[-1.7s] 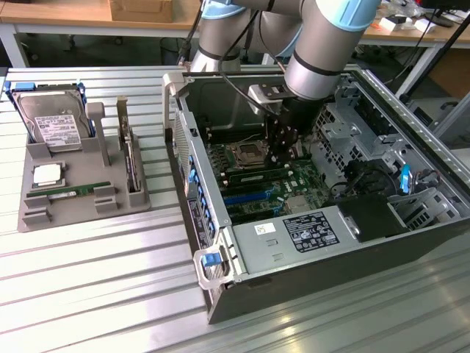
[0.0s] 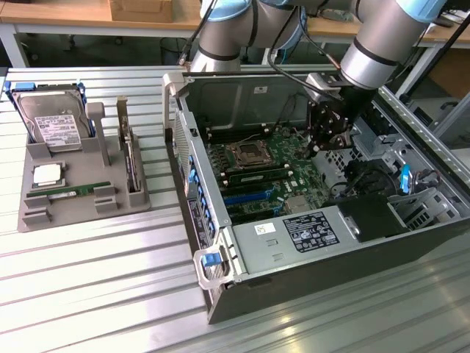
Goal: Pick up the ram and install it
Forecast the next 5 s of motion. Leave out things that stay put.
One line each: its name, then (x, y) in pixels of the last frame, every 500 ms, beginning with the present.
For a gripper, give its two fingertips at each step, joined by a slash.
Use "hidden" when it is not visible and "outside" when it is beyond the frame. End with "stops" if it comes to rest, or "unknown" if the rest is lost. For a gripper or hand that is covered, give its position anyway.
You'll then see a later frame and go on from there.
gripper: (309, 155)/(309, 155) (312, 149)/(313, 149) (312, 149)/(313, 149) (301, 154)/(301, 154) (294, 161)/(294, 161) (291, 165)/(291, 165) (289, 169)/(289, 169) (290, 167)/(290, 167) (286, 167)/(286, 167) (272, 169)/(272, 169) (262, 170)/(262, 170)

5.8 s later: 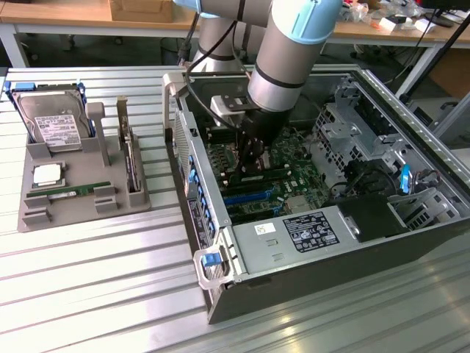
gripper: (240, 174)/(240, 175) (239, 176)/(239, 177) (243, 171)/(243, 171) (259, 169)/(259, 169) (279, 165)/(279, 165) (295, 162)/(295, 162) (302, 155)/(303, 155) (305, 150)/(305, 150) stops

